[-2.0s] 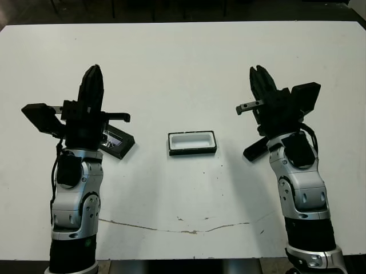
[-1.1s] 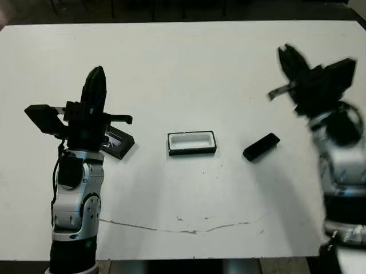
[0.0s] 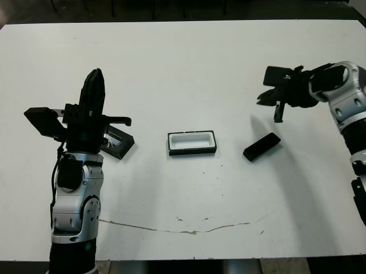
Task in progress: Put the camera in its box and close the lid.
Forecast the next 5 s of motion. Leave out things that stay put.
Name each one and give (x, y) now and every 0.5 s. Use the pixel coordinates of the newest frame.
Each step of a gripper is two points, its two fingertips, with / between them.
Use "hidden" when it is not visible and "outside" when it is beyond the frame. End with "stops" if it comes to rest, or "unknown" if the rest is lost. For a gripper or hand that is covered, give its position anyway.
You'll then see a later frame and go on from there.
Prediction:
black bar-shaped camera: (262, 147) (262, 147) (262, 147) (264, 151) (267, 156) stops
right gripper: (256, 103)/(257, 98) (254, 122)/(254, 117) (255, 127)/(256, 123) (261, 136)/(261, 131) (266, 145)/(266, 140) (276, 148)/(275, 143) (281, 138)/(281, 132) (290, 117)/(291, 110) (282, 128)/(282, 115) (271, 150)/(272, 121) (265, 161)/(268, 125)

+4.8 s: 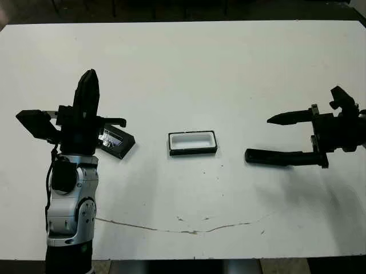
black bar-shaped camera: (268, 158) (268, 158) (268, 158) (267, 157) (266, 158) (266, 142) (235, 69) (212, 98) (197, 119) (196, 128) (195, 136)
left gripper: (89, 70)/(93, 69) (88, 70)/(93, 69) (88, 70)/(92, 70) (87, 70)/(91, 70) (86, 71)/(90, 70) (86, 71)/(90, 70) (93, 74)/(97, 73) (90, 74)/(95, 74) (89, 75)/(94, 75) stops
right gripper: (265, 159)/(267, 121) (265, 164)/(269, 131) (268, 166)/(272, 139) (270, 166)/(275, 147) (271, 168)/(275, 155) (268, 152)/(273, 143) (240, 84)/(245, 66) (219, 108)/(219, 92) (206, 125)/(203, 111) (205, 133)/(202, 119) (205, 140)/(201, 127)

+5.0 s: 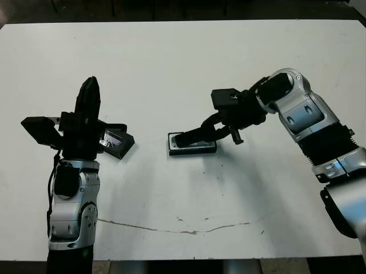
right gripper: (205, 140)/(201, 127) (203, 141)/(200, 127) (206, 143)/(201, 130) (204, 144)/(199, 130) (202, 144)/(197, 130) (202, 144)/(197, 130) (204, 144)/(199, 131) (206, 145)/(200, 132) (206, 147)/(200, 131) (208, 155)/(197, 127) (211, 161)/(195, 124)

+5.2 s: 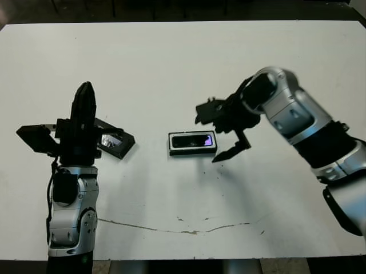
left gripper: (85, 83)/(89, 82) (85, 83)/(89, 82) (86, 83)/(90, 82) (88, 84)/(91, 83) (87, 84)/(91, 83) (87, 84)/(91, 83) (89, 67)/(94, 66) (115, 56)/(118, 57) (146, 89)/(146, 92) (141, 115)/(139, 117) (131, 136)/(129, 138)
right gripper: (212, 162)/(196, 123) (214, 123)/(212, 78) (217, 92)/(239, 64) (210, 108)/(216, 99) (209, 121)/(213, 112) (207, 133)/(210, 125) (221, 118)/(225, 112) (251, 78)/(257, 74) (263, 68)/(269, 64) (265, 68)/(271, 65) (267, 66)/(274, 63)

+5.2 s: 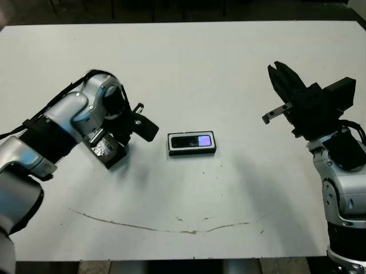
black box lid: (102, 144) (95, 146) (88, 148) (81, 150) stops
left gripper: (126, 143)/(124, 145) (123, 153)/(120, 155) (119, 163)/(116, 166) (115, 174)/(113, 176) (121, 103)/(125, 107) (69, 133)/(85, 130) (67, 136)/(106, 135) (50, 137)/(100, 136) (56, 142)/(103, 141) (58, 147)/(104, 146) (61, 149)/(105, 149)
right gripper: (269, 65)/(275, 62) (269, 67)/(275, 64) (268, 69)/(275, 65) (268, 71)/(274, 67) (266, 75)/(272, 72) (262, 84)/(268, 81) (257, 94)/(262, 90) (256, 96)/(261, 93) stops

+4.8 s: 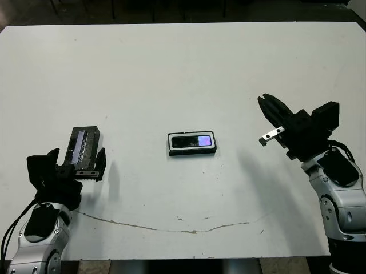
black box lid: (81, 150) (81, 150) (81, 150) (82, 150) (84, 149) (85, 148) (86, 148) (105, 122) (123, 95) (145, 106) (154, 121)
left gripper: (59, 148)/(104, 148) (64, 150)/(108, 150) (61, 150)/(104, 148) (62, 148)/(102, 145) (65, 147)/(102, 146) (68, 146)/(102, 148) (71, 145)/(102, 149) (92, 116)/(118, 128) (112, 86)/(135, 107) (139, 96)/(154, 119) (149, 110)/(161, 134)

